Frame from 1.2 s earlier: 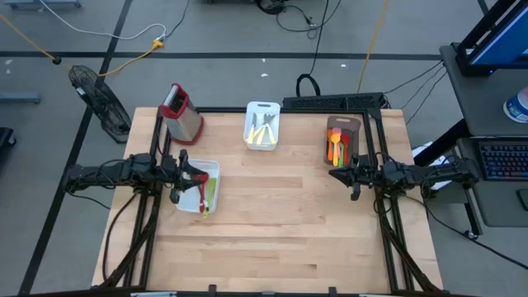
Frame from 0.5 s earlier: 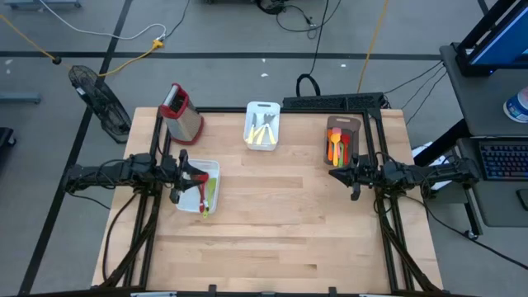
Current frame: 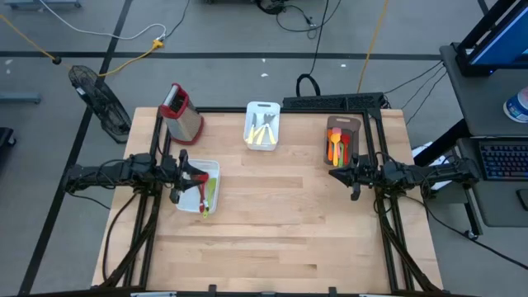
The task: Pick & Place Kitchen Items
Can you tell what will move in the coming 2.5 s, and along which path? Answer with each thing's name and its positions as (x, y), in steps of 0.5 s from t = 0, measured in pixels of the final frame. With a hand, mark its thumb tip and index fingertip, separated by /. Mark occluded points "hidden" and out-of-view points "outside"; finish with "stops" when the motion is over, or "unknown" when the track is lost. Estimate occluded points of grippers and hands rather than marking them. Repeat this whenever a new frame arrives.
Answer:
gloved human hand: outside outside (514, 234)/(493, 232) (509, 208)/(486, 205) (507, 195)/(483, 191) (507, 195)/(483, 191)

